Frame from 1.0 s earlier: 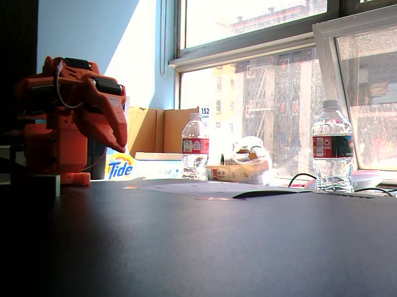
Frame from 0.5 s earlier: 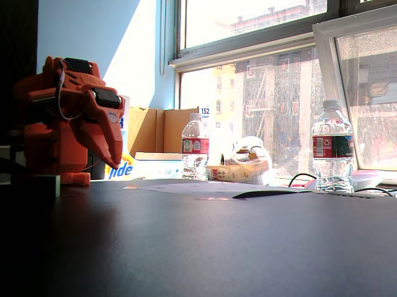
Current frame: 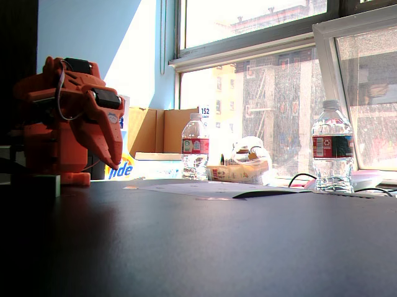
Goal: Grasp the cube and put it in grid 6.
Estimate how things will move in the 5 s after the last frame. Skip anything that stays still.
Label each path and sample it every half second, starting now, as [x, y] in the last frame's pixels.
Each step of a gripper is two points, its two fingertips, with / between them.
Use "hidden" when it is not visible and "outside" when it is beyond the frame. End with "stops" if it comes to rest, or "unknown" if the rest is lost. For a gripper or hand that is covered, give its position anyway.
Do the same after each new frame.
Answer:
green cube: [47, 186] [47, 186] [47, 186] [47, 186] [47, 186] [47, 186] [47, 186] [46, 185] [60, 160] [117, 136] [171, 140]
orange robot gripper: [116, 170]/[118, 166] [108, 172]/[109, 169] [94, 177]/[95, 173] [85, 186]/[87, 179] [68, 183]/[71, 173] [51, 176]/[53, 173] [45, 178]/[44, 177] [42, 182]/[41, 184] [55, 162]/[55, 164] [108, 137]/[118, 140] [160, 143]/[177, 146]

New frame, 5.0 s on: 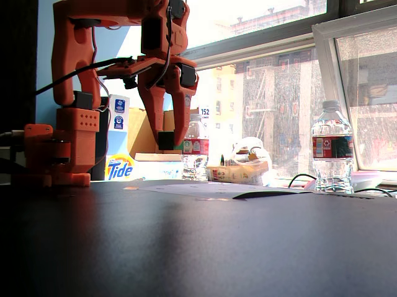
green cube: [171, 140] [184, 164] [188, 178] [190, 183] stops
orange robot gripper: [160, 143]/[177, 146] [172, 167]/[190, 170] [176, 177]/[198, 180] [173, 171]/[204, 174] [139, 95]/[148, 92] [102, 139]/[104, 136] [96, 174]/[97, 171] [99, 187]/[100, 184] [104, 175]/[105, 172] stops

